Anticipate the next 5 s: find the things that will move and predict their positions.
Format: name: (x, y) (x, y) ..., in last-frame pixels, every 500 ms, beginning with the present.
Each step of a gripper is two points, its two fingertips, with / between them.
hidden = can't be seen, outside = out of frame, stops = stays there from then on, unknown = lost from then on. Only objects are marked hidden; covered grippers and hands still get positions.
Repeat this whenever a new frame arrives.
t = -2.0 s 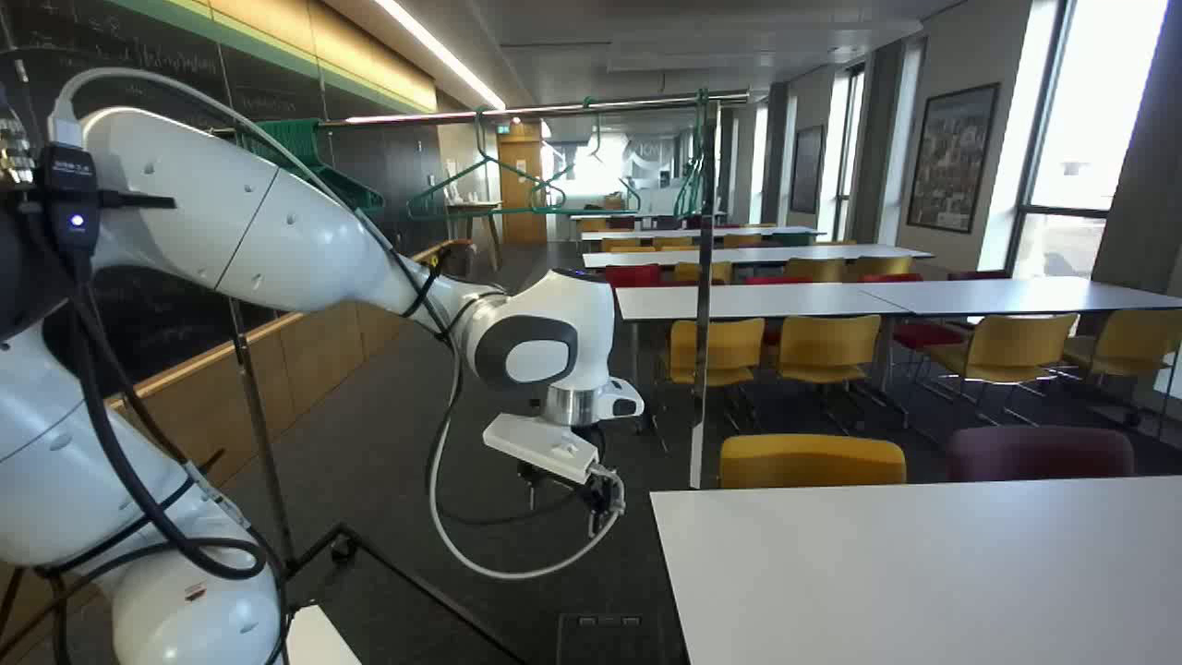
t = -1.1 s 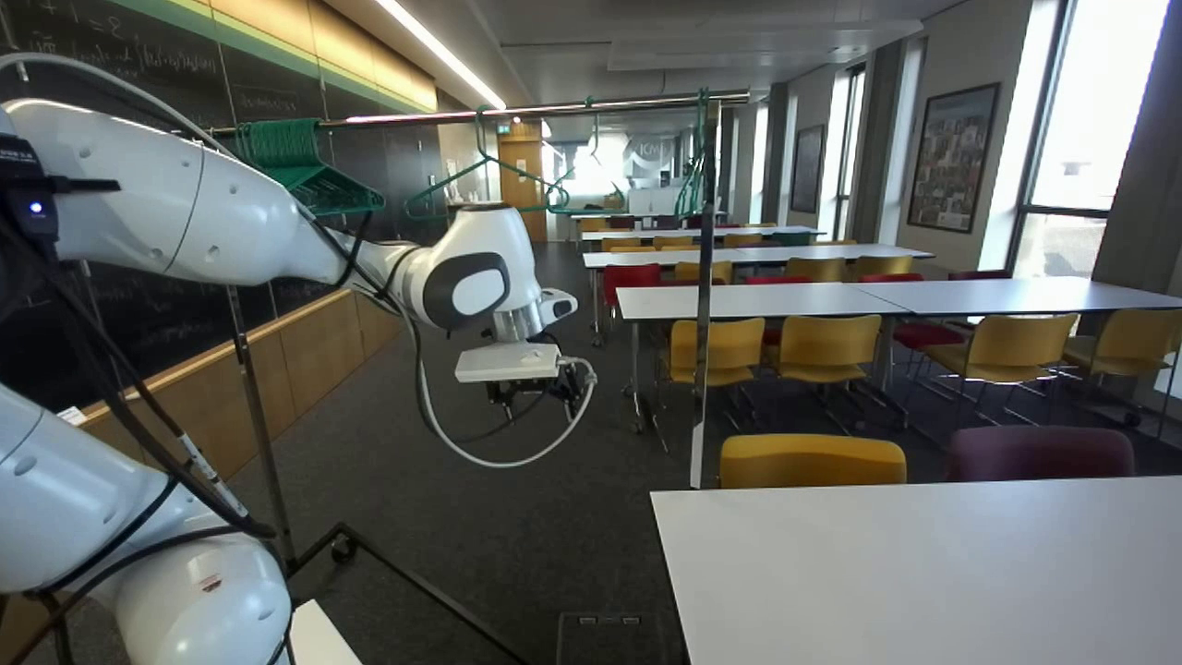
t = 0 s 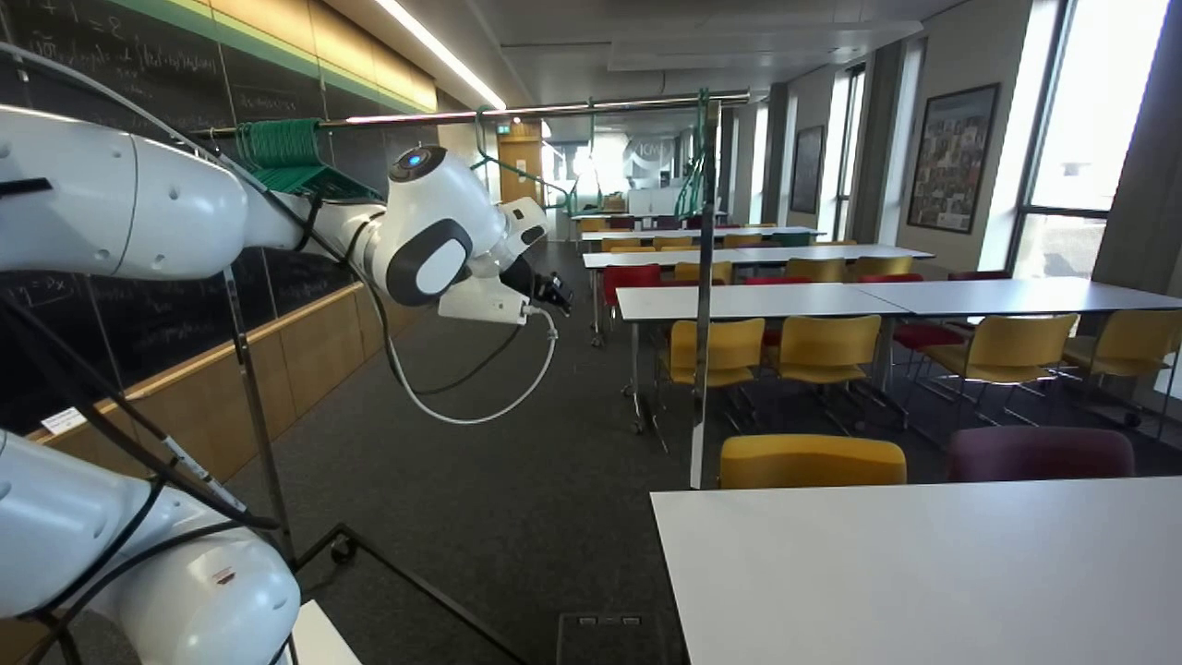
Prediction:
gripper: (568, 311)/(525, 308) (569, 259)/(526, 264) (561, 209)/(518, 220) (559, 198)/(516, 210) (555, 162)/(511, 179) (586, 166)/(540, 176) (584, 181)/(537, 185) (613, 177)/(565, 181) (659, 183)/(609, 197) (648, 172)/(599, 186) (628, 152)/(578, 161)

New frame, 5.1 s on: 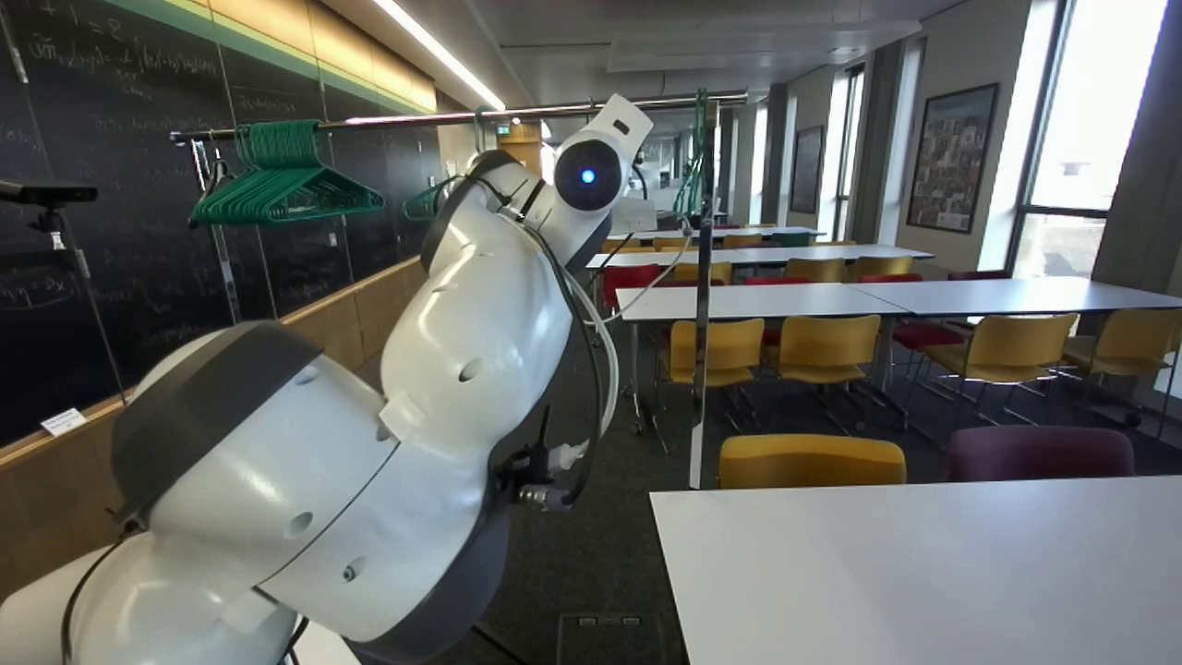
green plastic hanger: (597, 170) (595, 170) (594, 170) (593, 170) (592, 167) (590, 156) (587, 145) (593, 145) (608, 160) (622, 177) (613, 231)
gripper: (627, 154)/(577, 163) (620, 172)/(570, 179) (615, 194)/(567, 201) (596, 199)/(560, 205) (582, 201)/(574, 202) (586, 198)/(581, 199) (571, 161)/(566, 163) (557, 136)/(553, 138) (570, 161)/(565, 163) (589, 190)/(585, 192) (599, 234)/(595, 236)

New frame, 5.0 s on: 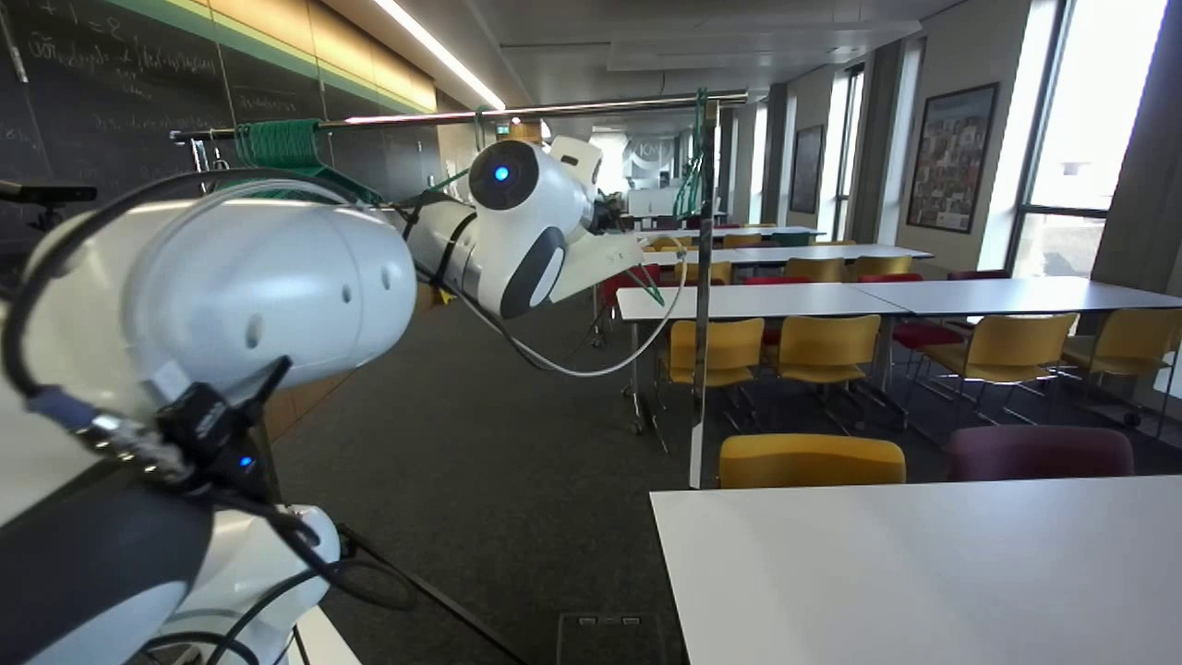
green plastic hanger: (613, 231) (607, 278) (619, 328) (657, 377) (738, 422) (811, 437) (858, 421) (847, 403) (833, 390) (809, 462) (799, 487)
gripper: (599, 234)/(595, 236) (582, 268)/(577, 271) (576, 315)/(571, 317) (621, 340)/(617, 344) (680, 369)/(676, 374) (750, 394)/(747, 399) (774, 397)/(772, 403) (760, 357)/(758, 362) (756, 360)/(753, 364) (738, 418)/(735, 422) (735, 420)/(731, 424)

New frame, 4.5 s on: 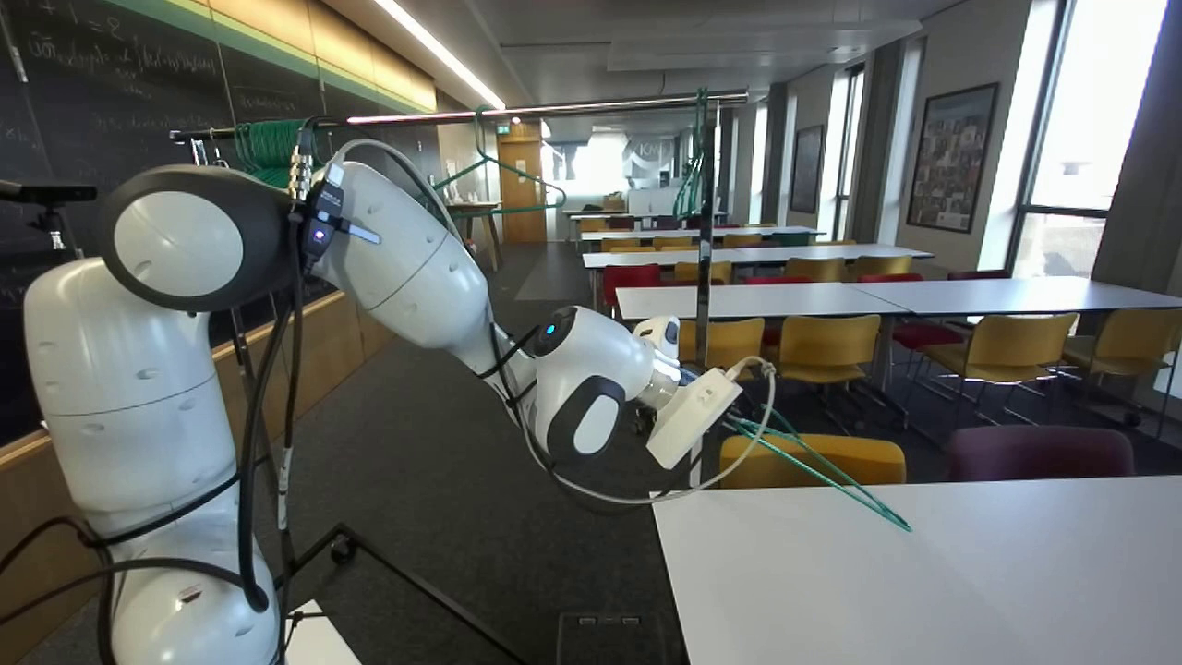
green plastic hanger: (807, 467) (799, 488) (841, 537) (908, 600) (900, 614) stops
gripper: (738, 418)/(735, 422) (733, 422)/(730, 426) (760, 494)/(756, 498) (792, 557)/(788, 560) (769, 618)/(756, 628) (736, 574)/(697, 592) (696, 504)/(648, 519) (659, 474)/(610, 486) (602, 448)/(555, 454) (573, 423)/(527, 430) (584, 419)/(540, 433)

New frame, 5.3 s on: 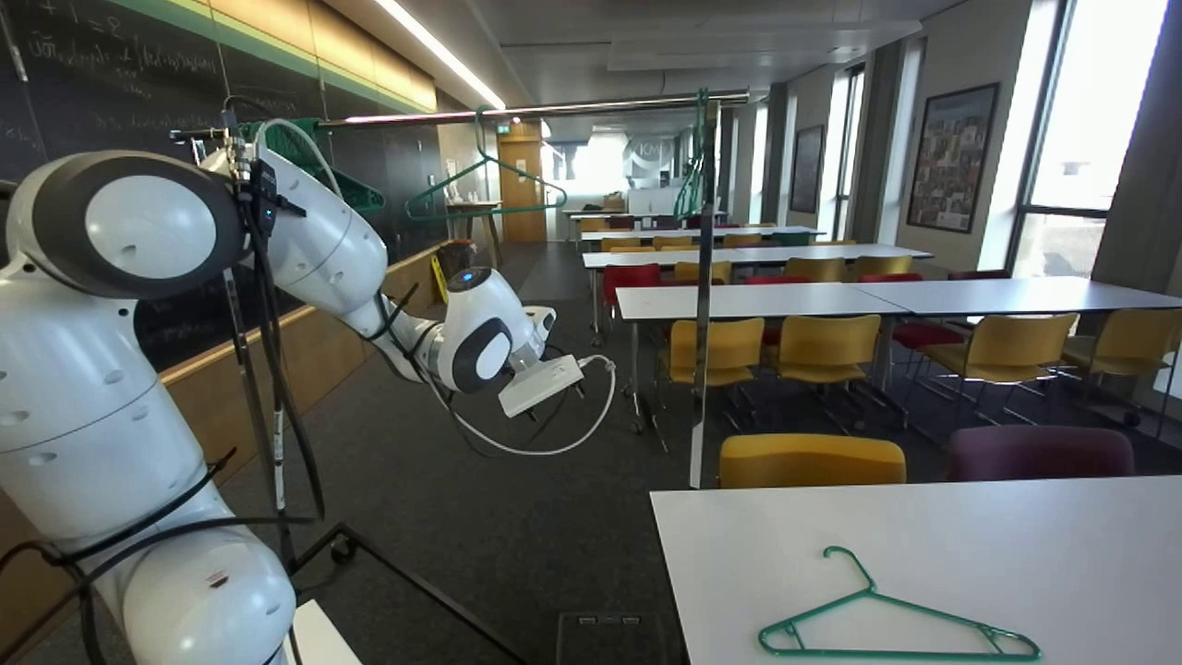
gripper: (580, 394)/(542, 417) (513, 344)/(479, 365) (463, 303)/(427, 319) (492, 224)/(456, 243) (483, 221)/(447, 239) (436, 215)/(397, 229) (433, 224)/(394, 236) (467, 227)/(432, 240) (442, 192)/(409, 212) (450, 186)/(420, 209) (453, 197)/(425, 221)

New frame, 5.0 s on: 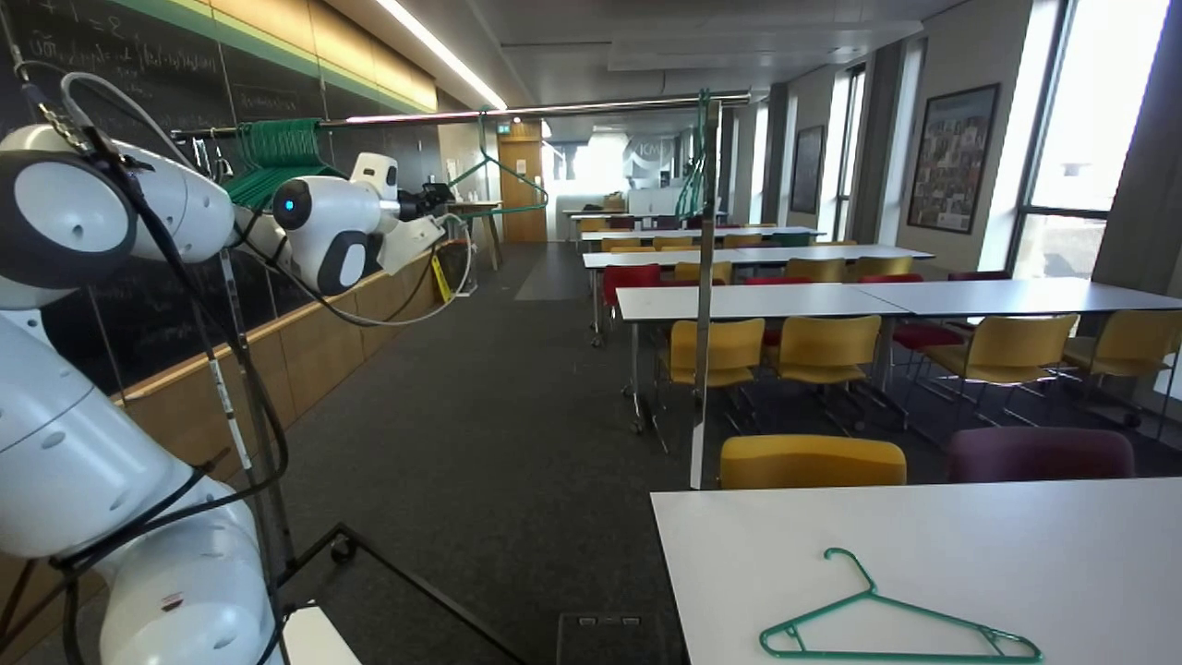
green plastic hanger: (488, 177) (489, 177) (488, 177) (489, 177) (491, 177) (493, 177) (491, 177) (494, 173) (484, 166) (479, 148) (513, 207)
gripper: (453, 197)/(425, 221) (450, 184)/(422, 205) (461, 171)/(440, 179) (472, 205)/(447, 209) (494, 234)/(457, 240) (508, 218)/(475, 228) (484, 207)/(471, 210) (486, 205)/(482, 205) (476, 192)/(473, 193) (479, 172)/(475, 173) (507, 242)/(503, 243)

